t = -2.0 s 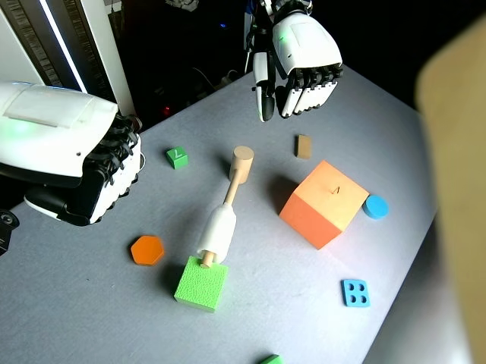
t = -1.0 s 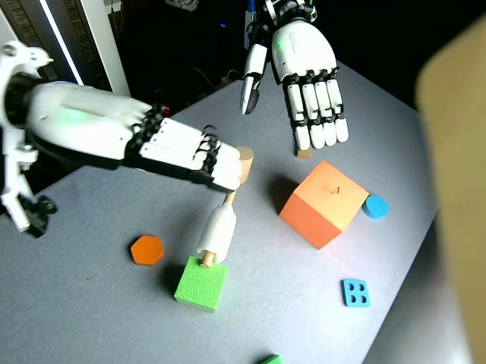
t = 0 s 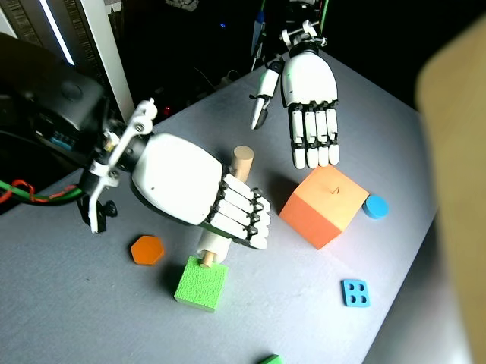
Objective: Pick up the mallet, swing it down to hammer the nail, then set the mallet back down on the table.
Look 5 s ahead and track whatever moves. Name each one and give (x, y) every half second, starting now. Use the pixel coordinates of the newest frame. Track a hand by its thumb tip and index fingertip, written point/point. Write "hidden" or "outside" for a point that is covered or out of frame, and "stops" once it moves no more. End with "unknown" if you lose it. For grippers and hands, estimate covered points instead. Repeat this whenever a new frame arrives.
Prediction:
wooden mallet with white grip: (225, 210) (225, 210) (225, 210) (225, 210) (225, 210) (224, 209) (224, 207) (217, 204) (214, 209) (242, 200) (268, 187)
left robot hand: (199, 199)/(268, 205) (209, 205)/(274, 218) (214, 211)/(278, 227) (211, 216)/(266, 232) (210, 216)/(258, 233) (211, 213)/(241, 227) (214, 211)/(229, 222) (209, 205)/(219, 216) (203, 209)/(214, 223) (224, 202)/(234, 222) (251, 192)/(258, 213)
right robot hand: (254, 128)/(300, 167) (264, 133)/(312, 170) (265, 139)/(313, 176) stops

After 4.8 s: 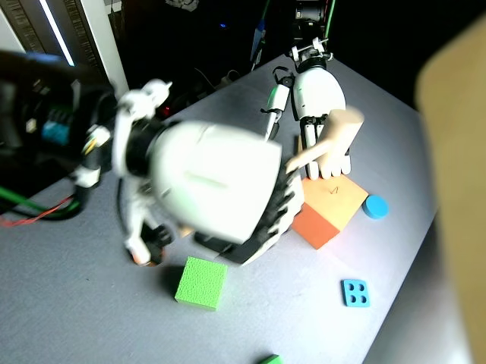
wooden mallet with white grip: (266, 180) (272, 197) (278, 214) (250, 214) (218, 209) (214, 200) (225, 193) (225, 198) (229, 206) (238, 211) (238, 211)
small metal nail: (337, 190) hidden hidden hidden (329, 195) stops
left robot hand: (247, 186)/(254, 209) (256, 200)/(263, 220) (265, 215)/(272, 231) (238, 215)/(242, 232) (208, 210)/(211, 228) (208, 199)/(212, 215) (219, 194)/(229, 209) (218, 194)/(245, 212) (217, 192)/(265, 212) (211, 194)/(272, 210) (191, 198)/(251, 209)
right robot hand: (265, 142)/(314, 179) (265, 141)/(314, 179) (266, 141)/(314, 179) (266, 141)/(314, 179) (266, 141)/(314, 179) (270, 140)/(318, 177) (278, 131)/(331, 168) (267, 119)/(319, 161) (261, 117)/(311, 160) (260, 117)/(311, 160) (259, 118)/(304, 159)

